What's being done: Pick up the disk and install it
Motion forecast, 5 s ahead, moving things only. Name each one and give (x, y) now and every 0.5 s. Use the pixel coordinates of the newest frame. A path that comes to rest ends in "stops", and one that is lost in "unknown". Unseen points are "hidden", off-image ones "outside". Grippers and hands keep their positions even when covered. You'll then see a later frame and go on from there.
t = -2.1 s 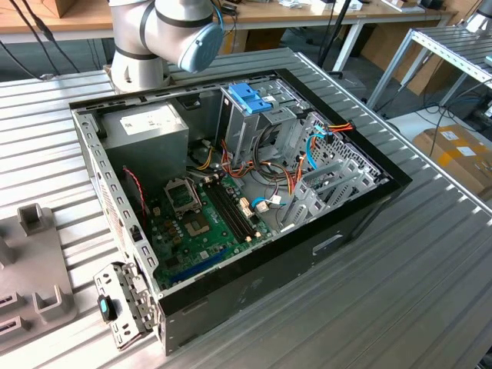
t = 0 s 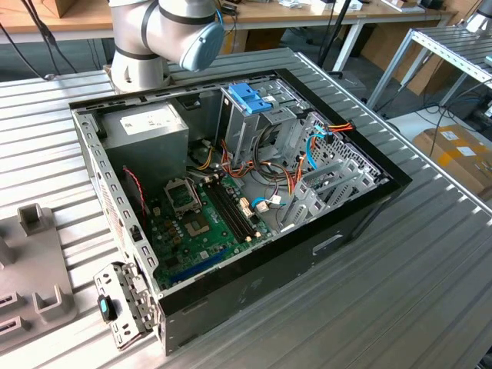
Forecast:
hard disk in blue caddy: hidden hidden hidden hidden hidden hidden hidden hidden (5, 128) (10, 114) (13, 107)

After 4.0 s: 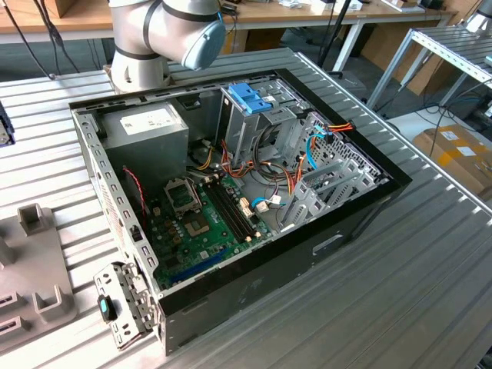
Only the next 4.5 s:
hard disk in blue caddy: (5, 128) (10, 114) (13, 107) (13, 105) (15, 98) (15, 94) (15, 92) (16, 90) (18, 86) (20, 81)

